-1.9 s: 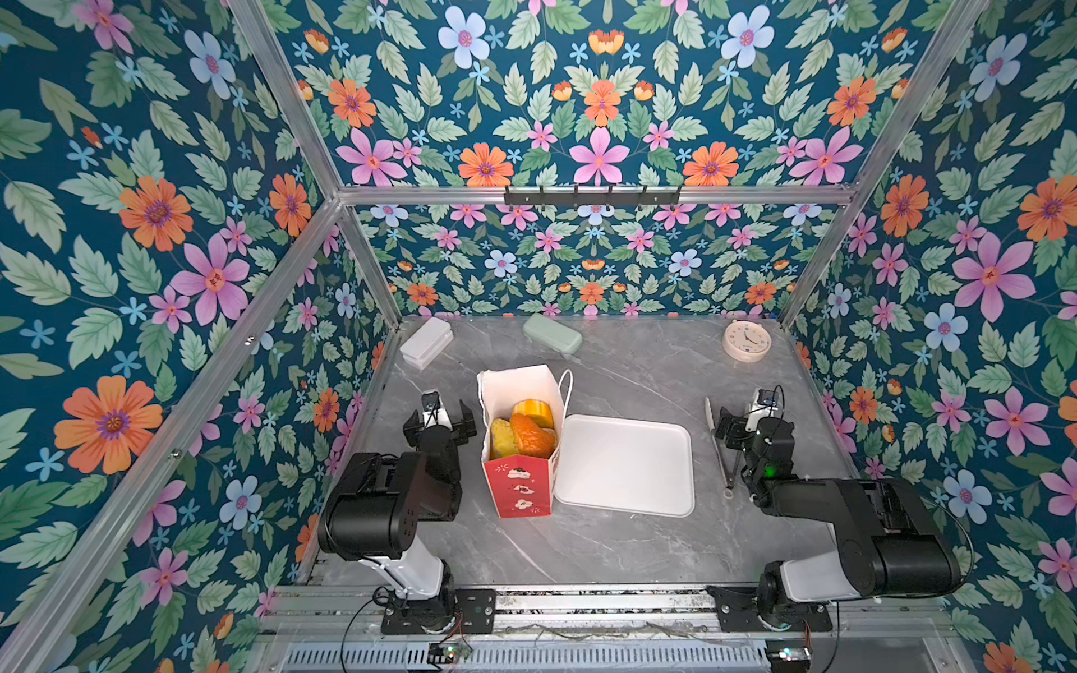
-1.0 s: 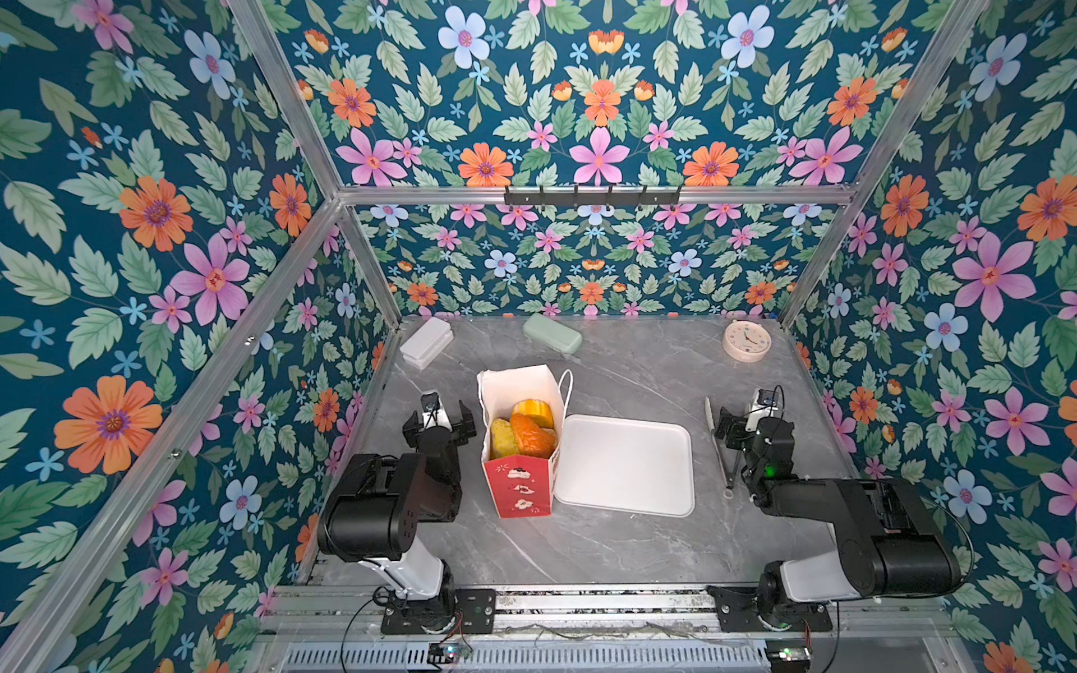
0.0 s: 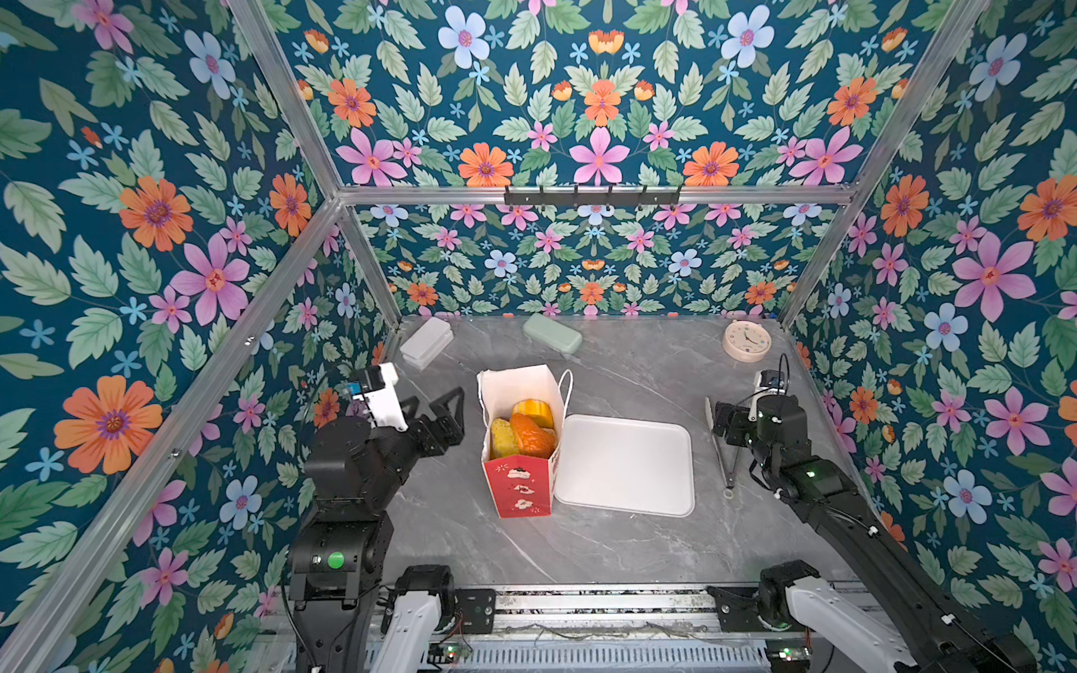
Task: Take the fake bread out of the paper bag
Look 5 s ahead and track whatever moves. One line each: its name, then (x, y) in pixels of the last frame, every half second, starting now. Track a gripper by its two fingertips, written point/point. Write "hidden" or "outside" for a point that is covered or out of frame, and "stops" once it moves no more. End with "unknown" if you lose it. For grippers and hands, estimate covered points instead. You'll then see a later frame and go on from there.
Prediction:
red and white paper bag: (522, 441) (522, 441) (522, 441) (522, 441) (516, 431) (509, 419) (502, 409) (507, 406) (513, 410) stops
triangular orange bread: (532, 437) (532, 437) (532, 437) (532, 437) (525, 430) (518, 422) (522, 410) (538, 418) (546, 429) (549, 436) (549, 437)
yellow croissant: (533, 414) (533, 414) (533, 414) (533, 414) (525, 406) (516, 397) hidden hidden hidden hidden hidden
pale yellow bread: (503, 441) (503, 441) (503, 441) (503, 441) (497, 431) (491, 419) hidden hidden hidden hidden hidden
robot's left gripper: (421, 394)/(465, 387) (462, 439)/(498, 440) (459, 419)/(493, 418) (469, 416)/(502, 416) (481, 412)/(485, 412) (480, 386)/(480, 386) (502, 373)/(502, 373) (530, 382)/(530, 382) (544, 389)/(544, 389) stops
robot's right gripper: (718, 406)/(761, 413) (714, 422)/(756, 430) (713, 427)/(755, 435) (710, 429)/(752, 437) (709, 429)/(750, 436) (708, 429)/(749, 436) (707, 429)/(748, 437) (718, 437)/(759, 450) (710, 443)/(751, 457) (712, 453)/(739, 463) (721, 447)/(728, 449)

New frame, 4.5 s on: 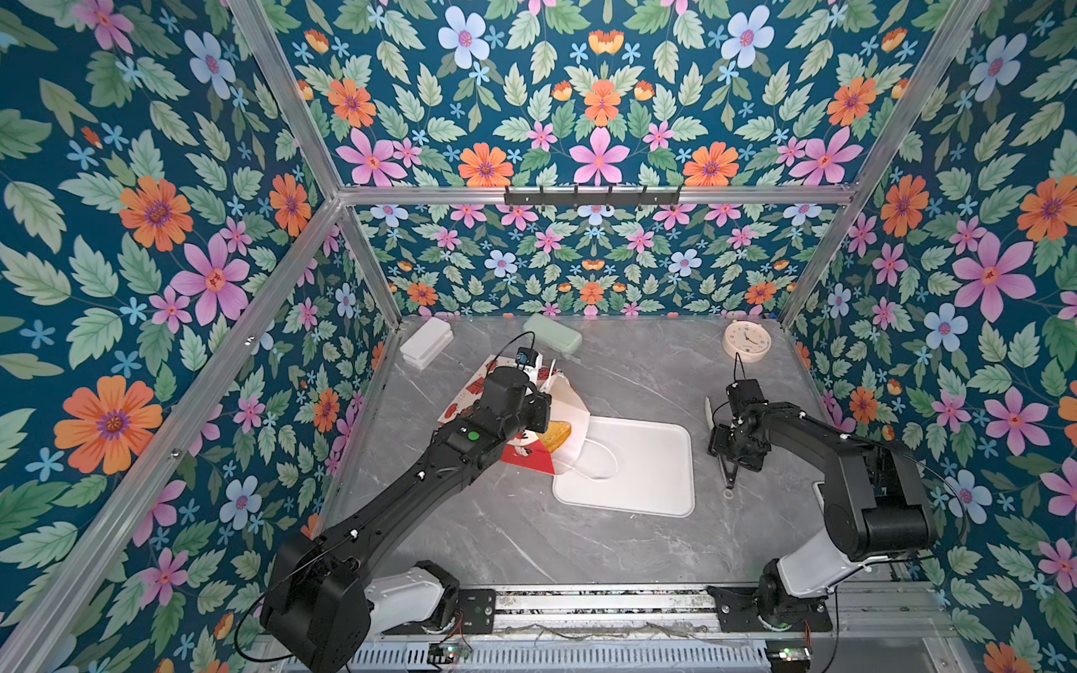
metal tongs with white tips: (725, 444) (729, 439) (659, 491) (632, 506) (626, 501) (622, 496) (613, 485) (602, 473) (593, 468) (588, 465) (597, 463)
robot's right gripper: (712, 453)/(739, 463) (721, 447)/(728, 449) (634, 502)/(640, 498) (624, 512)/(630, 506) (622, 508)/(632, 499) (623, 506)/(631, 499) (611, 495)/(623, 490) (601, 480)/(615, 478) (597, 479)/(611, 478) (591, 476)/(600, 476) (598, 473)/(604, 473)

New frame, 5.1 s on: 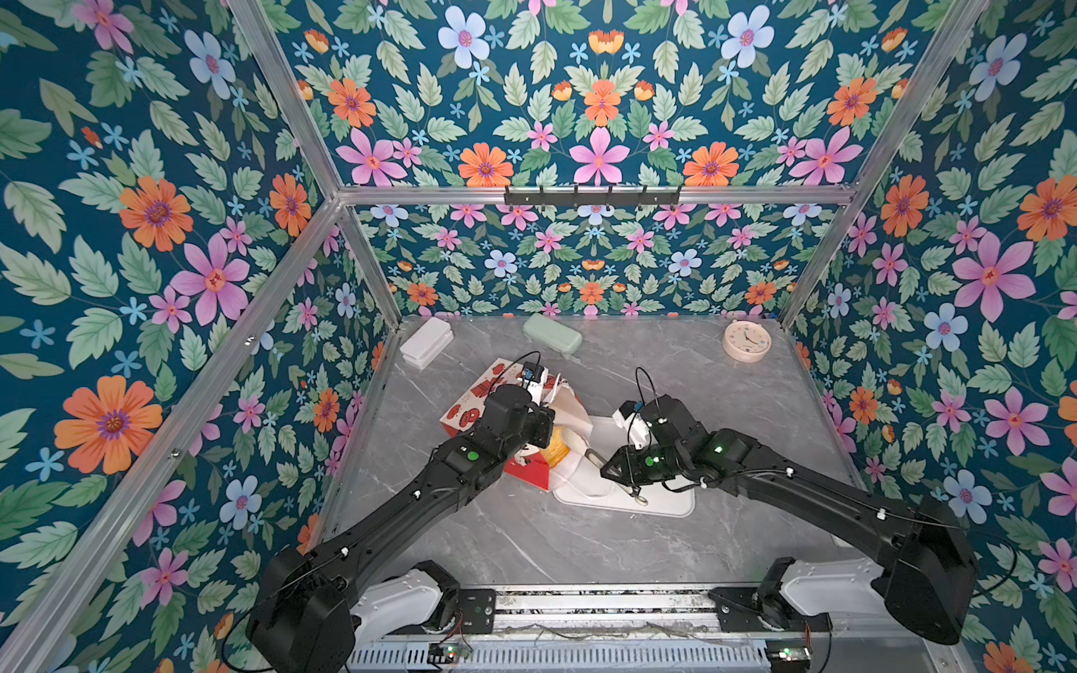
triangular orange bread: (552, 446) (589, 436) (661, 432) (680, 456) (653, 457) hidden hidden hidden hidden hidden (658, 466)
metal tongs with white tips: (599, 463) (648, 459) (710, 459) (712, 464) (685, 461) (676, 453) (650, 451) (641, 449) (656, 459) (682, 453) (670, 454)
robot's left gripper: (548, 406)/(548, 406) (545, 393)/(545, 393) (535, 387)/(535, 387) (529, 396)/(529, 396) (529, 398)/(529, 398) (529, 400)/(529, 400) (528, 402)/(528, 402) (527, 402)/(527, 402) (522, 401)/(522, 401) stops
robot's right gripper: (602, 473)/(608, 473) (649, 471)/(656, 469) (707, 468)/(717, 466) (713, 473)/(723, 469) (676, 474)/(685, 470) (699, 457)/(708, 452) (673, 460)/(680, 454) (667, 453)/(674, 447) (679, 467)/(687, 462) (697, 460)/(706, 455) (681, 464)/(689, 459)

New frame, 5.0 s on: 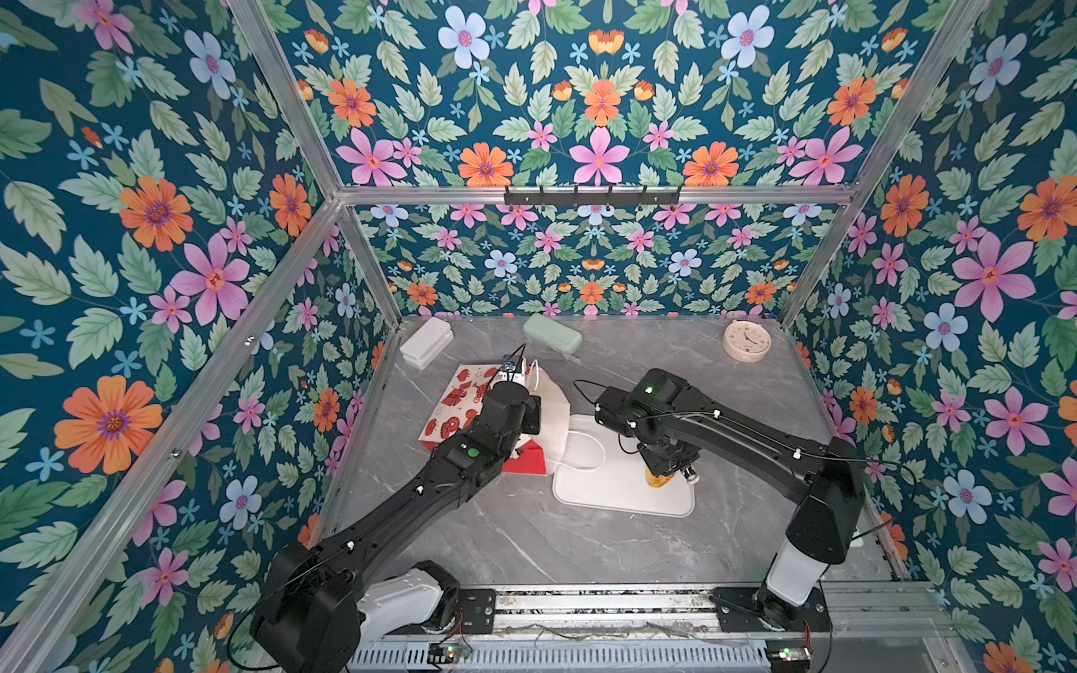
triangular orange bread: (658, 466) (642, 466) (637, 467) (650, 466) (653, 466) (650, 459) (649, 453) (656, 453) (680, 469) (676, 464) hidden
metal tongs with white tips: (670, 454) (656, 452) (663, 461) (690, 478) (692, 503) (682, 504) (682, 497) (692, 490) (707, 482) (689, 463) (673, 457)
robot's right gripper: (681, 464)/(689, 459) (665, 464)/(674, 459) (664, 470)/(681, 463) (686, 491)/(705, 491) (687, 515)/(705, 520) (680, 520)/(696, 526) (677, 508)/(687, 512) (687, 502)/(695, 504) (711, 497)/(722, 497) (690, 478)/(701, 475) (680, 470)/(690, 466)

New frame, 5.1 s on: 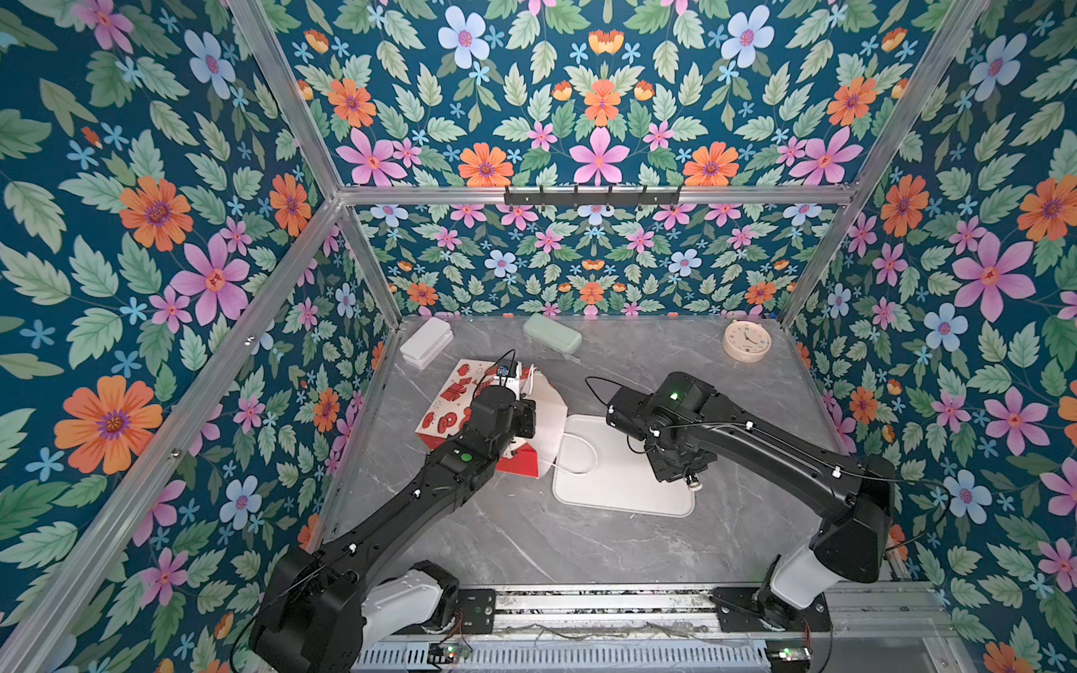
metal tongs with white tips: (670, 456) (670, 459) (650, 464) (641, 473) (658, 476) (671, 481) (654, 474) (605, 461) (575, 447) stops
robot's right gripper: (683, 471)/(693, 467) (696, 470)/(706, 466) (673, 474)/(682, 469) (656, 498)/(672, 488) (657, 493)/(673, 486) (677, 500)/(691, 497) (650, 489)/(663, 486) (603, 475)/(614, 471) (575, 455)/(587, 452) (567, 455)/(579, 454) (580, 471)/(594, 468)

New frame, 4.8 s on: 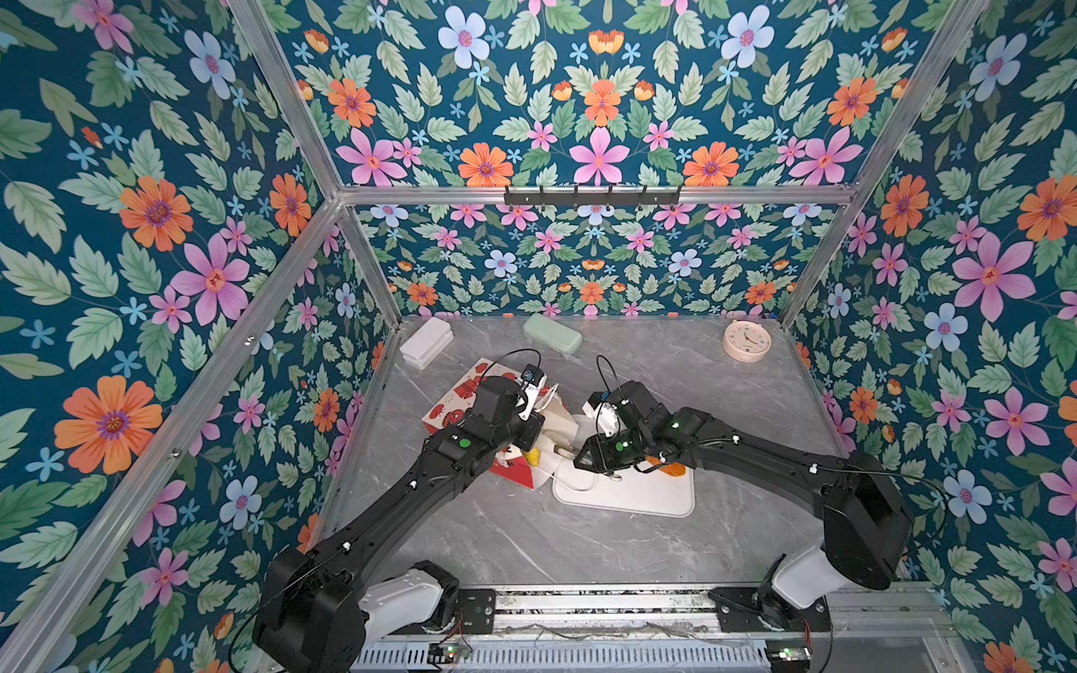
red and white paper bag: (498, 421) (498, 421) (498, 421) (498, 419) (496, 418) (485, 421) (469, 426) stops
yellow croissant: (532, 439) (532, 439) (530, 439) (543, 437) (568, 437) (587, 440) (592, 451) (602, 453) (601, 460) stops
metal tongs with white tips: (572, 451) (572, 451) (567, 449) (584, 461) (612, 474) (633, 480) (636, 486) (653, 496) (661, 494) (635, 471) (581, 454)
robot's left gripper: (537, 413)/(537, 413) (536, 414)/(537, 414) (536, 413)/(536, 413) (536, 413)/(536, 413) (528, 407)/(528, 407) (516, 408)/(516, 408) (504, 409)/(504, 409) (505, 411)/(506, 411) stops
robot's right gripper: (575, 464)/(588, 461) (576, 465)/(590, 463) (572, 463)/(585, 461) (584, 471)/(593, 470) (613, 495)/(620, 493) (630, 491)/(637, 490) (638, 500)/(644, 500) (652, 512)/(663, 513) (662, 506)/(674, 507) (648, 488)/(659, 488) (576, 467)/(586, 462)

